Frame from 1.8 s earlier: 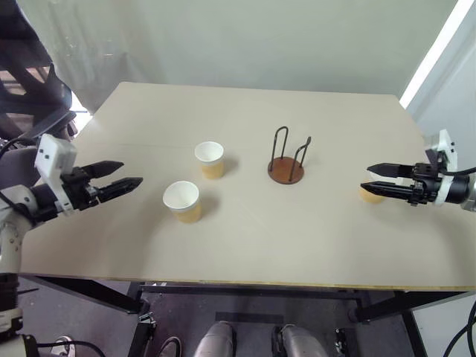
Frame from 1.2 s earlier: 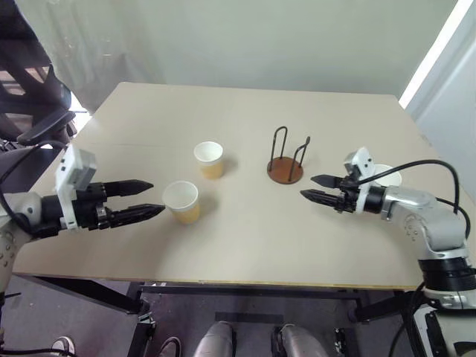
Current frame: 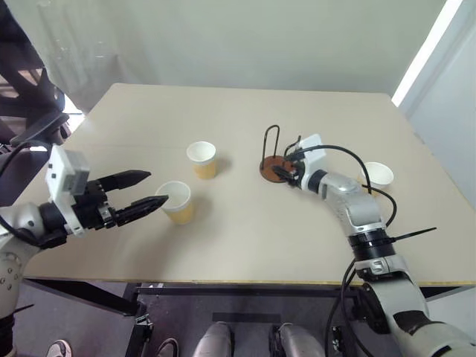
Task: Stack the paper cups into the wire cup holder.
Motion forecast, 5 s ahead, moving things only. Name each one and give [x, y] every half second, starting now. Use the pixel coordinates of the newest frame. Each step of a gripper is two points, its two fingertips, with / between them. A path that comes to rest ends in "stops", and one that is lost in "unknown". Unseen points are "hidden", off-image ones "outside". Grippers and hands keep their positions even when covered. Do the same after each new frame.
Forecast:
wire cup holder with wooden base: [279, 158] [278, 157] [276, 158] [268, 171] [261, 197] [253, 222] [254, 224] stops
left gripper: [151, 173]/[169, 196] [148, 175]/[167, 198] [146, 174]/[165, 197] [145, 172]/[164, 195] [146, 169]/[165, 193] [147, 167]/[165, 191] [147, 164]/[165, 188] [153, 170]/[166, 198] [161, 178]/[171, 208] [165, 187]/[177, 216] [161, 191]/[174, 219]
right gripper: [283, 157]/[271, 167] [277, 158]/[266, 167] [274, 161]/[267, 166] [270, 175]/[267, 179] [263, 198]/[261, 203] [256, 222]/[254, 227] [261, 212]/[254, 246] [308, 203]/[305, 237] [345, 184]/[340, 215] [361, 164]/[350, 191] [365, 169]/[354, 193]

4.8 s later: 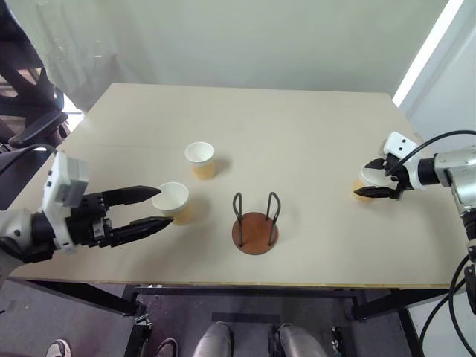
yellow paper cup: [373, 182] [371, 182] [368, 182] [324, 170] [259, 153] [255, 179] [255, 188] [253, 197] [252, 218] stops
left gripper: [161, 191]/[174, 219] [161, 191]/[174, 219] [161, 191]/[174, 219] [163, 194]/[175, 222] [165, 200]/[177, 228] [163, 202]/[176, 230] [162, 203]/[175, 231] [161, 202]/[173, 229] [153, 189]/[166, 218] [137, 177]/[148, 206] [151, 181]/[152, 209]
right gripper: [364, 167]/[353, 192] [366, 174]/[354, 195] [365, 183]/[355, 196] [330, 171]/[317, 184] [273, 152]/[254, 173] [263, 179]/[250, 197] [262, 189]/[251, 206] [258, 194]/[252, 213] [251, 184]/[259, 216] [277, 133]/[283, 173] [318, 94]/[318, 136]

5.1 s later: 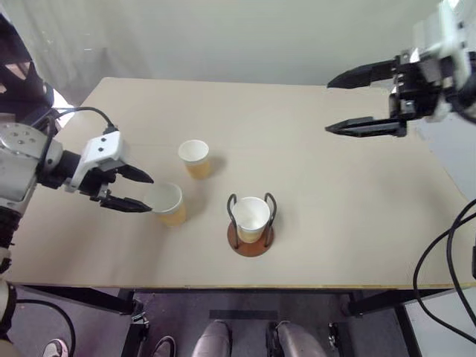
wire cup holder with wooden base: [251, 228] [253, 223] [256, 224] [262, 225] [267, 226] [272, 227] [274, 227] stops
yellow paper cup: [251, 219] [253, 216] [256, 216] [263, 217] [268, 218] [274, 218] [276, 219] stops
yellow paper cup: [167, 204] [171, 202] [174, 199] [224, 136] [251, 142] [270, 170] [278, 185] [279, 193] [279, 203] [278, 213] [279, 214]
yellow paper cup: [195, 158] [199, 158] [202, 157] [208, 158] [212, 158] [215, 158] stops
left gripper: [154, 182]/[152, 210] [173, 196]/[167, 221] [178, 199]/[179, 216] [221, 139]/[228, 156] [247, 144]/[253, 163] [266, 170]/[269, 191] [275, 183]/[274, 203] [277, 189]/[270, 207] [285, 187]/[270, 207] [274, 156]/[261, 183] [228, 143]/[232, 167]
right gripper: [326, 86]/[325, 129] [339, 90]/[342, 140] [352, 108]/[354, 156] [392, 102]/[390, 160] [403, 113]/[396, 174] [406, 131]/[394, 192] [409, 140]/[393, 201] [407, 144]/[392, 204] [406, 146]/[390, 206] [403, 145]/[387, 203] [395, 144]/[383, 200]

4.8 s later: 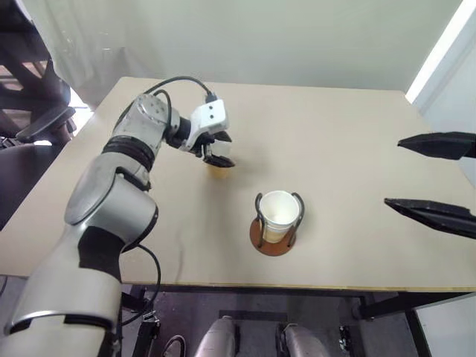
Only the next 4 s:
yellow paper cup: [217, 159] [217, 161] [217, 161] [240, 133] [279, 115] [284, 173] [284, 186] [286, 209] [283, 208]
left gripper: [232, 141]/[235, 165] [221, 147]/[227, 169] [220, 159]/[223, 175] [244, 137]/[247, 148] [278, 117]/[282, 134] [281, 171]/[281, 190] [279, 183]/[279, 202] [295, 190]/[274, 211] [309, 100]/[297, 138]
right gripper: [397, 144]/[384, 201] [391, 144]/[382, 199] [390, 145]/[380, 201] [394, 148]/[383, 204] [403, 153]/[388, 209] [405, 160]/[386, 215] [405, 164]/[385, 219] [405, 163]/[385, 218] [395, 164]/[377, 216]

